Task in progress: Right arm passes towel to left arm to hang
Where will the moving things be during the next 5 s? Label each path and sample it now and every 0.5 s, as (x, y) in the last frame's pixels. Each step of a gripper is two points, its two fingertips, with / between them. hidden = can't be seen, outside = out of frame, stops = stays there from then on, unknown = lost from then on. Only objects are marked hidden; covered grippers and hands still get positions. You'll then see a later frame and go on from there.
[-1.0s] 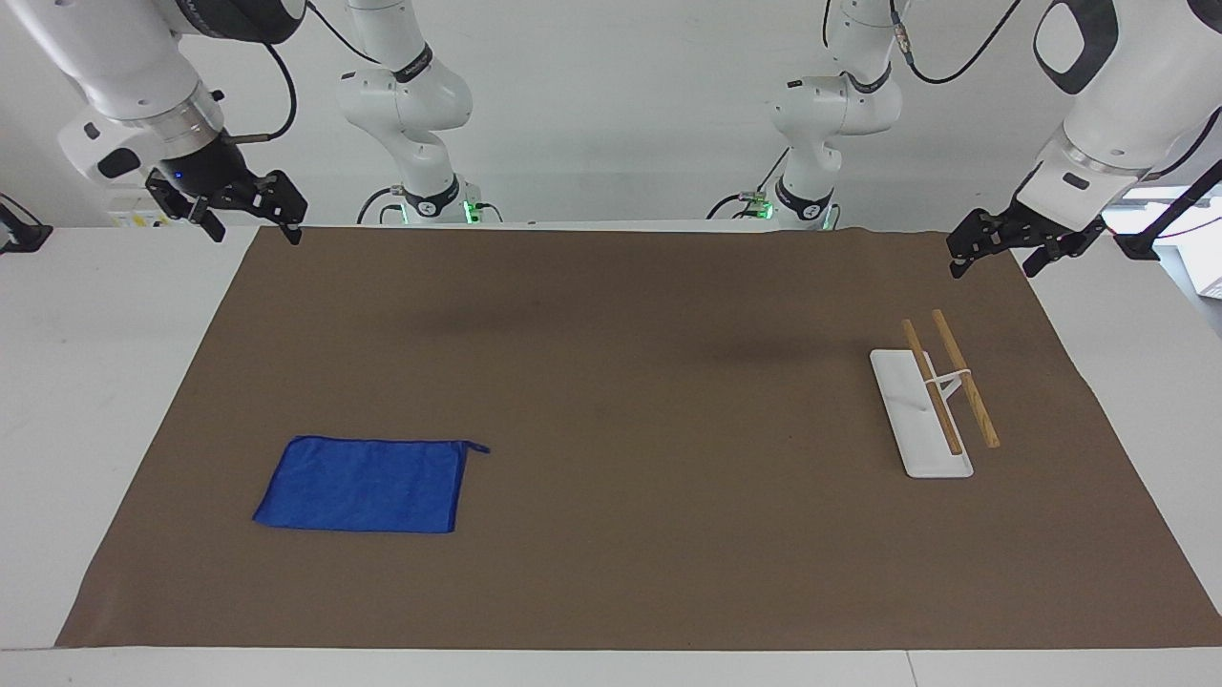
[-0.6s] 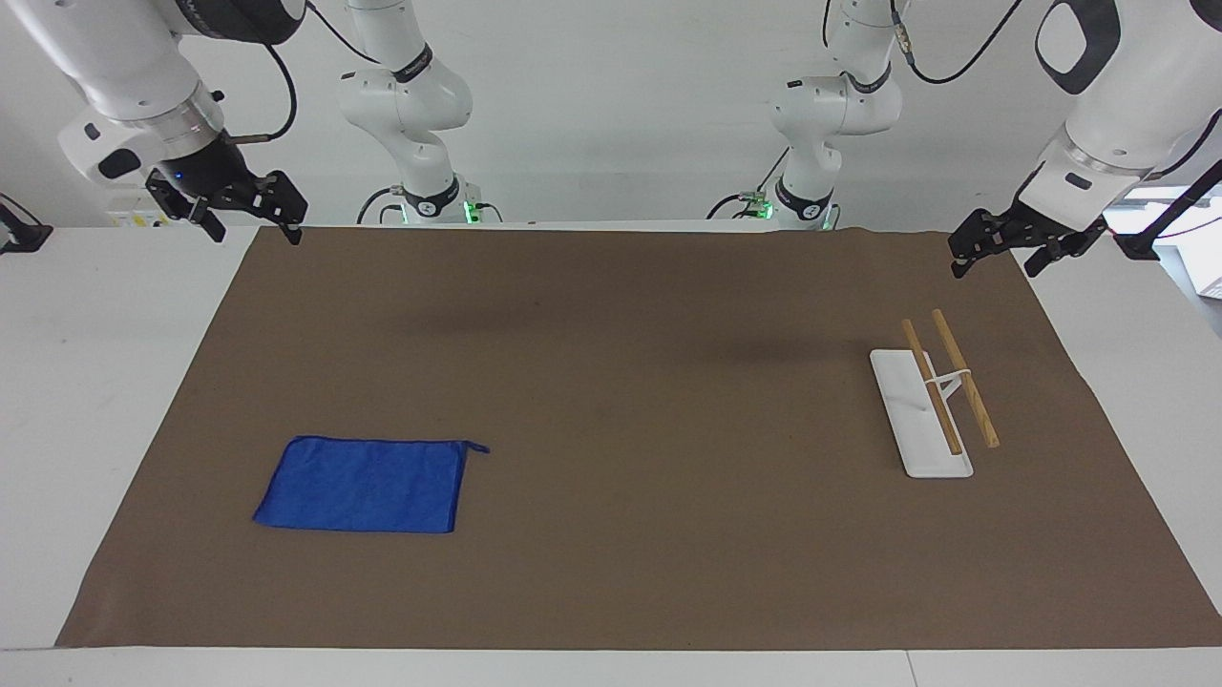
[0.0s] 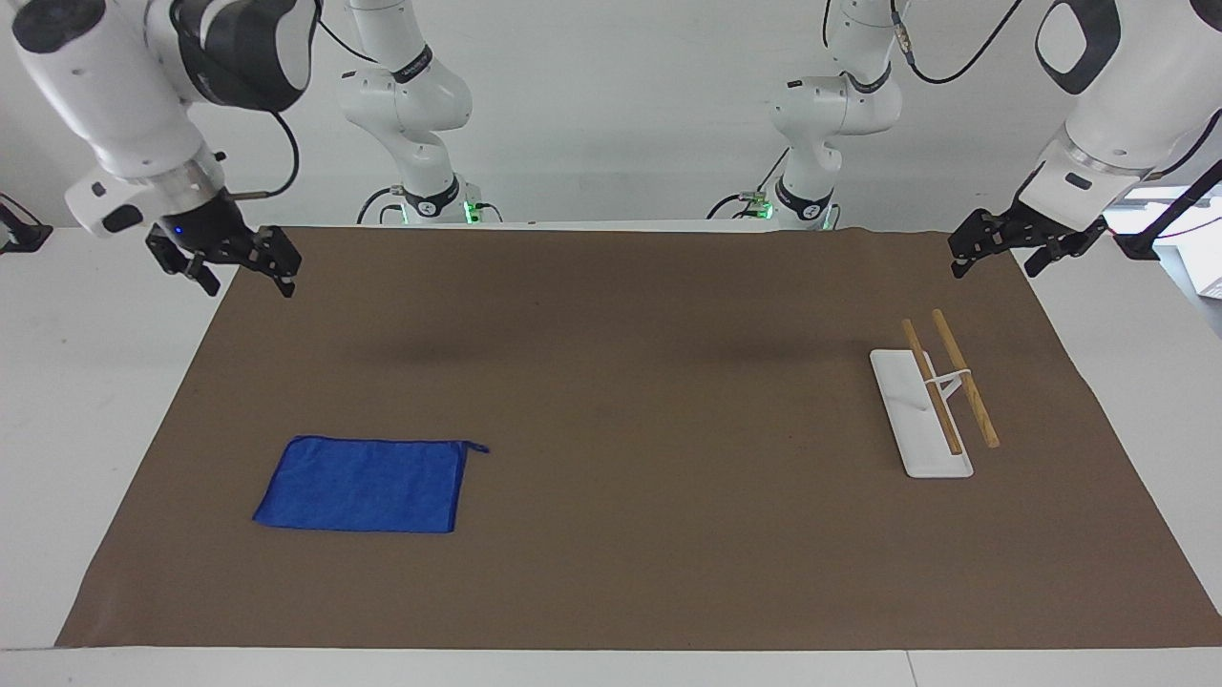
blue towel: (365, 485) (365, 485) (365, 485) (365, 485) (368, 483) (397, 476) (572, 387) (690, 353) (753, 335) stops
robot's left gripper: (961, 272)/(1029, 271) (961, 272)/(1029, 271) (961, 272)/(1029, 271) (961, 272)/(1029, 271) (961, 272)/(1029, 270) (954, 268)/(1021, 267) (973, 288)/(1029, 270) (905, 325)/(923, 282) (842, 335)/(846, 290) (820, 344)/(824, 307) (811, 337)/(814, 316)
robot's right gripper: (221, 294)/(290, 295) (319, 429)/(378, 431) (343, 457)/(396, 459) (351, 457)/(399, 454) (365, 458)/(384, 456) (406, 436)/(409, 436) (564, 358)/(567, 358) (721, 309)/(723, 310) (753, 304)/(755, 305) stops

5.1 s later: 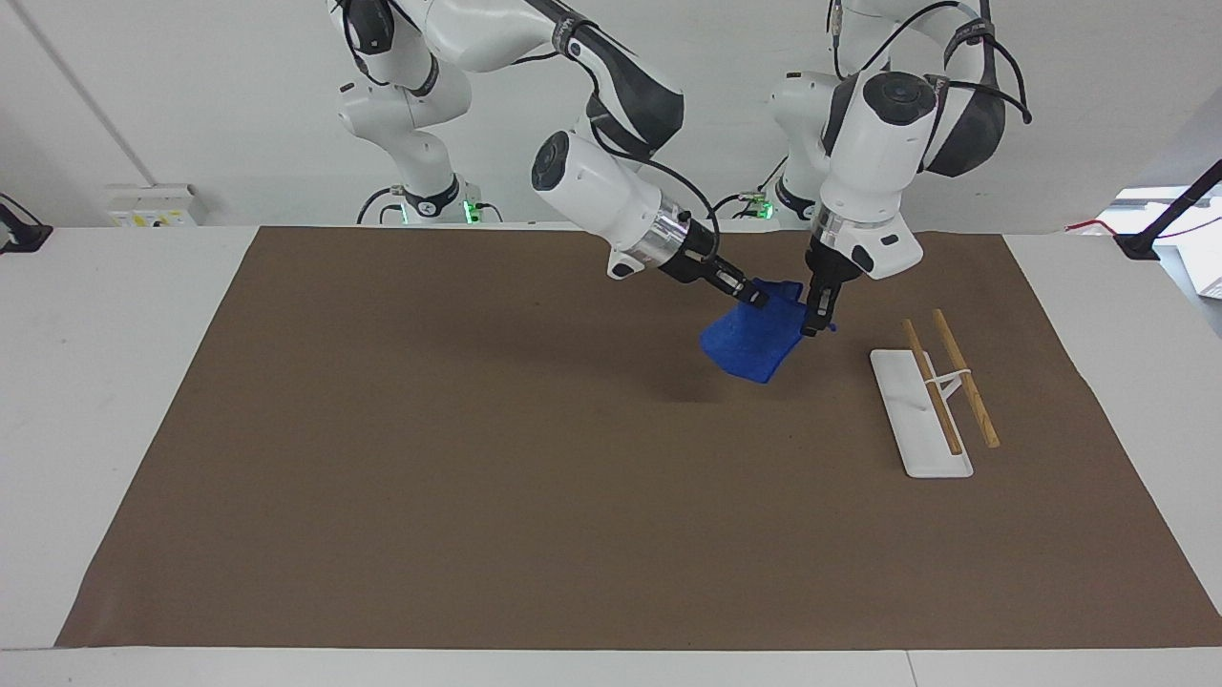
blue towel: (758, 334) (760, 334) (789, 357) (848, 389) (937, 384) (980, 403) (973, 408) (967, 408) (966, 407) (951, 416) (951, 416)
robot's left gripper: (809, 336)/(811, 318) (808, 328)/(809, 327) (824, 329)/(824, 328) (908, 340)/(908, 339) (1014, 352)/(1014, 351) (1080, 355)/(1080, 354) (1065, 367)/(1065, 365) (1050, 359)/(1050, 358) (1051, 361)/(1056, 351) (1052, 341)/(1073, 307) (1003, 304)/(1044, 278)
robot's right gripper: (760, 302)/(762, 303) (759, 302)/(762, 304) (708, 319)/(736, 329) (442, 355)/(504, 355) (257, 256)/(334, 265) (195, 241)/(271, 244) (211, 226)/(286, 228) stops

